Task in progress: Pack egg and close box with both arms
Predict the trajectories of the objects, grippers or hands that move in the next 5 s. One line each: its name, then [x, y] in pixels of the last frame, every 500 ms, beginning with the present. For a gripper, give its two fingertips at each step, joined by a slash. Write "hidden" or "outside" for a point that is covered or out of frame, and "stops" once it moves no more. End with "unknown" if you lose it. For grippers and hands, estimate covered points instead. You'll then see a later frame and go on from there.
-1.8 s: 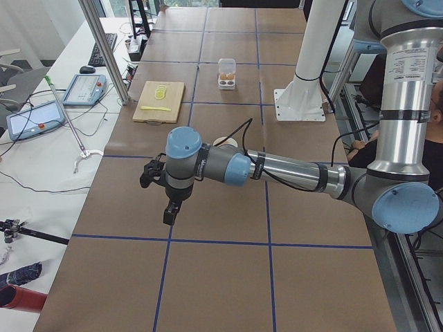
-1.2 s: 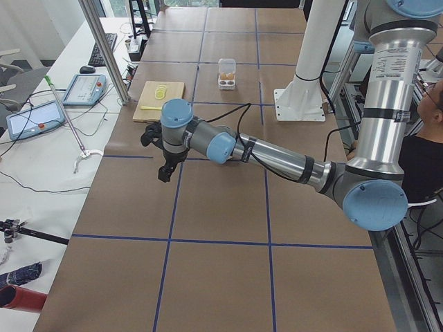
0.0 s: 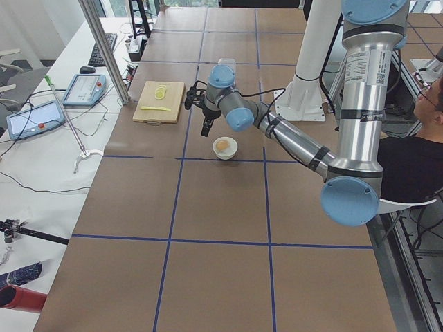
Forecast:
robot's left gripper: [207, 135]/[212, 118] [223, 143]/[223, 128] [230, 148]/[229, 136] [228, 147]/[226, 137] [227, 149]/[226, 139] [226, 150]/[225, 141] [224, 150]/[223, 141] [222, 151]/[221, 142] stops

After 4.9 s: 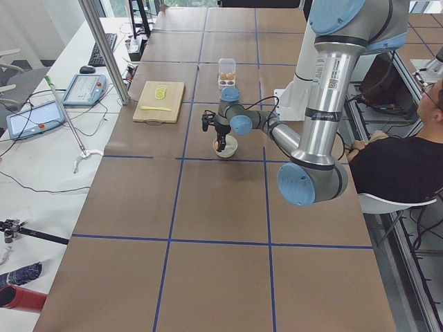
brown egg: [218, 145] [219, 134] [220, 124] hidden hidden [223, 77] [223, 78] [223, 80] [223, 81] [223, 81] hidden
robot's left gripper: [219, 152]/[219, 143] [222, 148]/[221, 138] [219, 119]/[219, 110] [219, 91]/[218, 81] [225, 81]/[224, 72] [227, 80]/[225, 71] [227, 80]/[225, 66] [220, 79]/[218, 64] [206, 86]/[207, 72] [179, 95]/[183, 82] [172, 111]/[179, 99]
robot's right gripper: [220, 6]/[222, 2] [220, 6]/[222, 2] [220, 5]/[222, 1] [220, 5]/[222, 1] [220, 5]/[222, 1] [220, 5]/[222, 1] [220, 5]/[221, 1] [218, 7]/[220, 3] [218, 23]/[220, 21] [227, 39]/[227, 39] [228, 58]/[228, 58]

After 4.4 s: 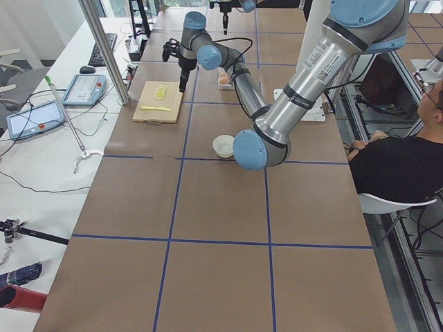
robot's left gripper: [183, 91]/[187, 78] [173, 108]/[180, 95] [169, 118]/[177, 106] [167, 123]/[176, 112] [164, 138]/[176, 126] [161, 169]/[176, 155] [170, 215]/[186, 196] [186, 233]/[198, 211] [186, 239]/[196, 216] stops
robot's right gripper: [225, 35]/[226, 35] [228, 52]/[228, 52] [227, 70]/[227, 70] [225, 72]/[225, 71] [213, 57]/[215, 54] [208, 35]/[208, 28] [217, 16]/[216, 10] [220, 11]/[221, 5] [221, 5]/[222, 0] [224, 6]/[225, 1] [225, 6]/[226, 1]

